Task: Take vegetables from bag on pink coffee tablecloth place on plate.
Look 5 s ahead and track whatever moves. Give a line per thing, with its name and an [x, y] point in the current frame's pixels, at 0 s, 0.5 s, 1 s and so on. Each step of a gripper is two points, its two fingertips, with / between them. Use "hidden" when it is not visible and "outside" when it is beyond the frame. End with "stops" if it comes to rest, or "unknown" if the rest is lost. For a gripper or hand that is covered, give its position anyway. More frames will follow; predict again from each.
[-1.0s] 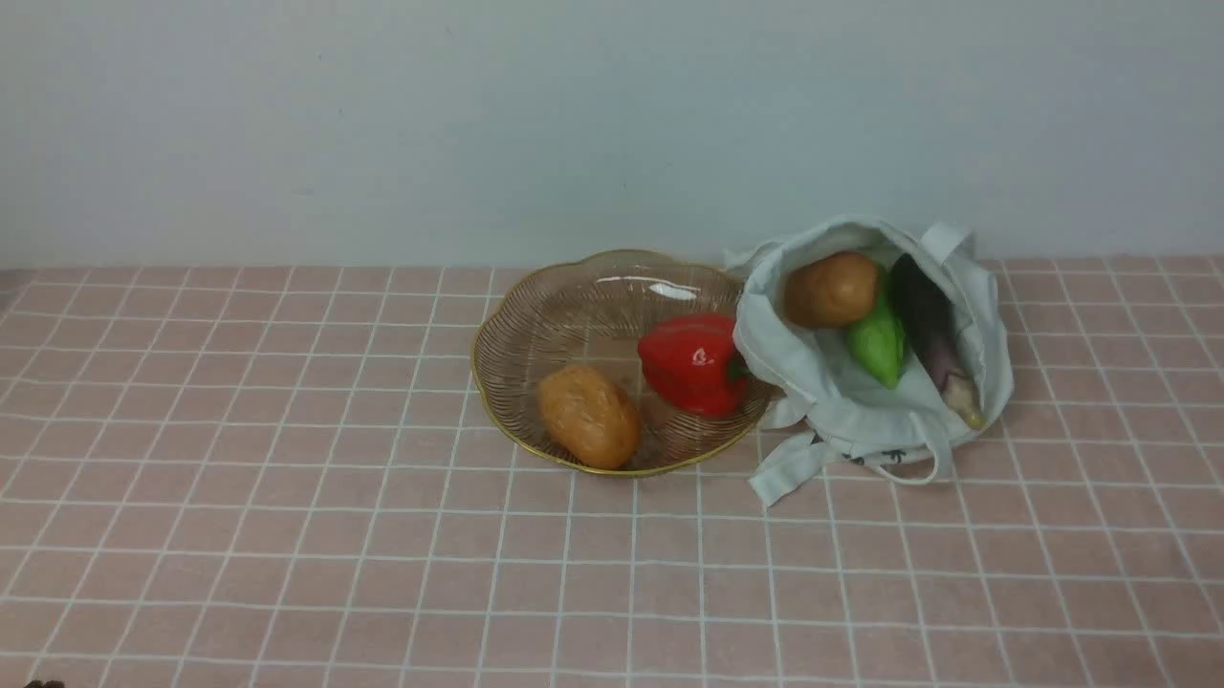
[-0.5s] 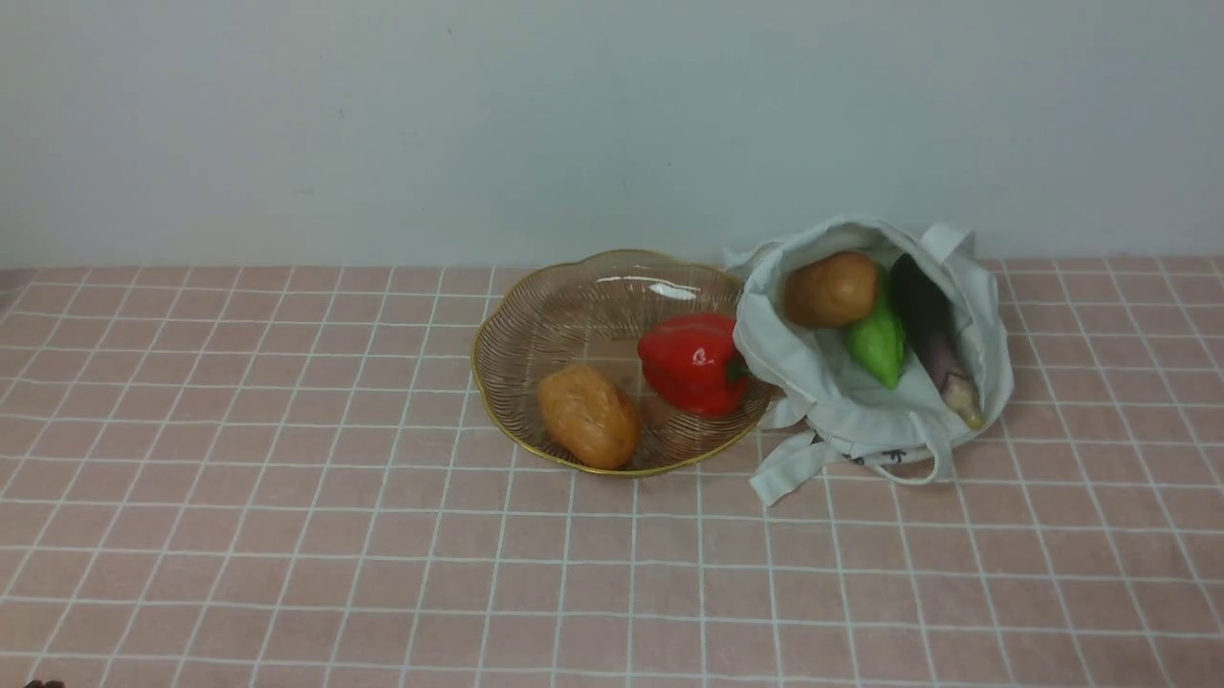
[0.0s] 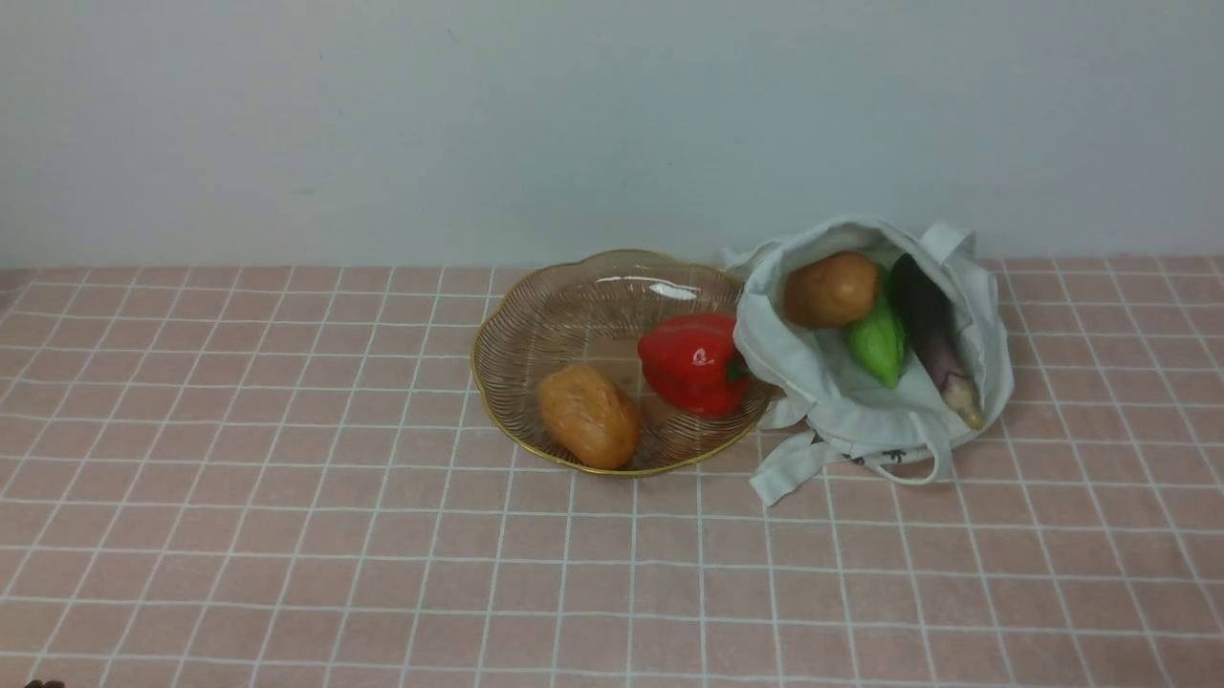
purple eggplant: [931, 334] [931, 334] [931, 334] [931, 334] [931, 334] [931, 334] [942, 347] [970, 379] [829, 347] [676, 320] [631, 339]
robot's right gripper: outside outside outside [1158, 469]/[1159, 469] [898, 404]/[929, 400] [900, 365]/[951, 347] [920, 377]/[971, 366] [962, 414]/[999, 411] [863, 419]/[897, 418] [642, 370]/[674, 363] [627, 387]/[674, 379]

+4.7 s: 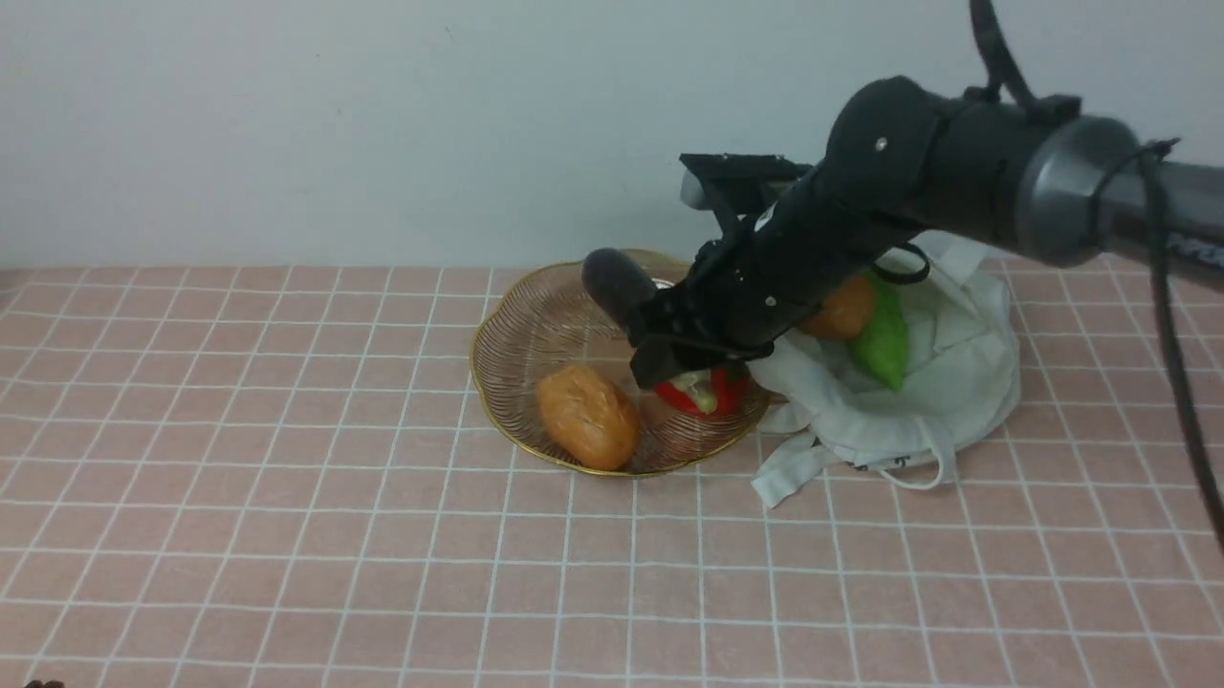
purple eggplant: [643, 321] [623, 351] [611, 367] stops
robot's right gripper: [639, 372]/[671, 367] [618, 391]/[683, 380] [635, 145]/[678, 138] [1098, 78]/[1098, 78] [1220, 340]/[1220, 340] [1180, 402]/[1180, 402] [1162, 442]/[1162, 442] outside outside outside outside

